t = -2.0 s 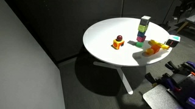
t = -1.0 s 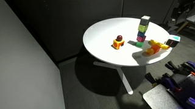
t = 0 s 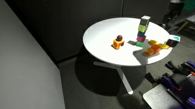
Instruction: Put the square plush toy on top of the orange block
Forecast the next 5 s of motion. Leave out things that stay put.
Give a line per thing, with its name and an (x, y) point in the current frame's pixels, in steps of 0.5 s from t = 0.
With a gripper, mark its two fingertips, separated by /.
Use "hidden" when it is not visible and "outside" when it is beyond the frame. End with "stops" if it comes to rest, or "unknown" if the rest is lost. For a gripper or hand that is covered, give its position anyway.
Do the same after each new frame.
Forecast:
gripper: (172, 24)/(164, 28) (169, 27)/(162, 31) (171, 30)/(164, 34) (174, 32)/(167, 36) (174, 33)/(167, 36) (174, 33)/(167, 37) (175, 35)/(168, 39) (179, 35)/(171, 39) (180, 37)/(172, 40) stops

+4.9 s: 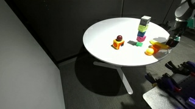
black and white plush cube: (172, 41) (173, 41) (176, 41) (179, 39) (177, 34) (173, 30) (173, 27) (172, 26) (172, 26) (172, 27) (171, 29)
gripper: (179, 37)/(172, 40) (178, 38)/(171, 42) (177, 39)/(174, 41) (181, 38)/(180, 39) (180, 33)/(178, 34) (174, 28)/(173, 29) (174, 24)/(173, 25) (176, 24)/(175, 24) (176, 24)/(175, 25) (174, 25)/(173, 26) (173, 27)/(171, 28)

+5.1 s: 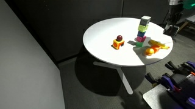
black and white plush cube: (171, 30) (170, 33) (167, 35) (165, 36) (163, 37) (162, 38) (161, 40) (161, 41) (160, 41) (159, 41) (158, 41)
gripper: (173, 28)/(172, 29) (172, 31)/(171, 31) (168, 33)/(167, 33) (167, 34)/(166, 35) (164, 34)/(163, 35) (162, 36)/(161, 37) (162, 38)/(162, 39) (162, 39)/(161, 40) (162, 39)/(161, 40) (161, 39)/(160, 40) (159, 39)/(159, 40)

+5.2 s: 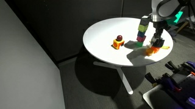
gripper: (159, 40)/(158, 40) (159, 39)/(157, 41) (161, 36)/(156, 42) (161, 36)/(157, 42) (160, 35)/(156, 42) (160, 35)/(156, 41) (159, 33)/(157, 39) (158, 32)/(154, 36) (158, 28)/(154, 32) (160, 26)/(153, 30) (163, 26)/(154, 30)

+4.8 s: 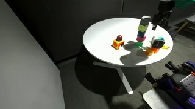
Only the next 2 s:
gripper: (161, 26)/(154, 30) (164, 24)/(155, 28) (165, 21)/(155, 25) stops

